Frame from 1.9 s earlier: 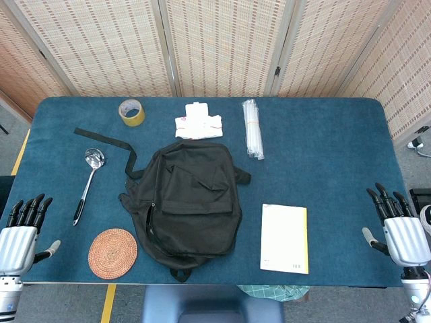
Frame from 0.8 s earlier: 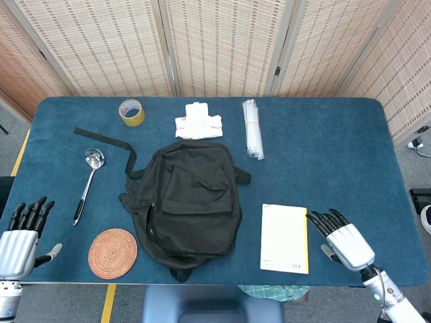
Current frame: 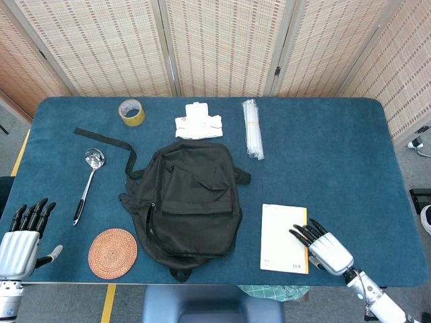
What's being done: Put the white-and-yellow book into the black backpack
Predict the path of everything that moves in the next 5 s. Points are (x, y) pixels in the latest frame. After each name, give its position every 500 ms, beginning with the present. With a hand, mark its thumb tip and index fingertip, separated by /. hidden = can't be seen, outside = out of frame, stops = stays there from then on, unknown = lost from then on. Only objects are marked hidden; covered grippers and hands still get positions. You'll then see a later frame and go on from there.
white-and-yellow book: (284, 239) (283, 238) (275, 232) (266, 226) (254, 217) (248, 216) (244, 214) (243, 212) (256, 203) (280, 179) (297, 167)
left robot hand: (61, 246)/(55, 203) (63, 246)/(57, 203) (62, 246)/(56, 203) (62, 245)/(55, 202) (63, 244)/(56, 201) (64, 243)/(57, 201) (63, 243)/(57, 202) (64, 242)/(59, 201) (86, 233)/(91, 194) (124, 230)/(140, 197) (152, 248)/(177, 221)
right robot hand: (309, 257)/(290, 230) (306, 256)/(286, 230) (299, 249)/(280, 226) (286, 243)/(271, 222) (269, 236)/(256, 218) (259, 236)/(243, 219) (253, 233)/(239, 221) (253, 228)/(242, 219) (272, 220)/(263, 209) (305, 208)/(294, 192) (322, 201)/(312, 183)

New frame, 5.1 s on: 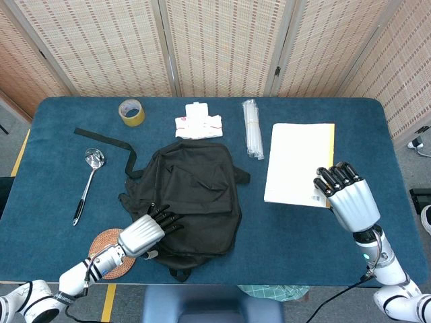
white-and-yellow book: (300, 165) (299, 167) (299, 169) (290, 182) (271, 213) (247, 241) (220, 247) (201, 235) (192, 221) (191, 207) (191, 201)
left robot hand: (157, 253)/(183, 227) (174, 256)/(196, 230) (184, 243)/(196, 220) (186, 222)/(193, 202) (188, 190)/(191, 175) (191, 167)/(192, 152) (192, 162)/(192, 147) (191, 161)/(192, 146) (189, 162)/(189, 147) stops
right robot hand: (325, 200)/(315, 182) (324, 201)/(313, 183) (324, 201)/(313, 184) (319, 214)/(308, 198) (306, 244)/(295, 230) (281, 263)/(269, 253) (248, 262)/(237, 255) (222, 249)/(213, 242) (208, 235)/(199, 225) (202, 224)/(194, 212) (199, 218)/(190, 205)

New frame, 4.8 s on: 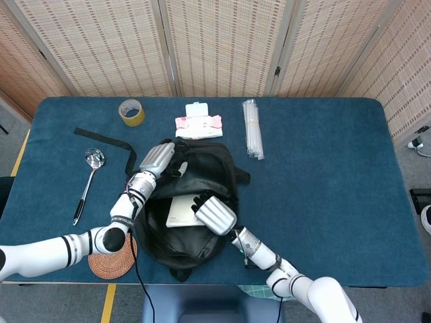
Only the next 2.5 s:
left robot hand: (186, 163)/(187, 147) (185, 163)/(187, 147) (185, 164)/(187, 148) (184, 174)/(185, 149) (142, 180)/(143, 154) (111, 182)/(112, 157)
right robot hand: (199, 219)/(192, 207) (198, 217)/(187, 202) (204, 223)/(190, 202) (239, 232)/(227, 209) (287, 228)/(276, 196) (316, 225)/(306, 184)

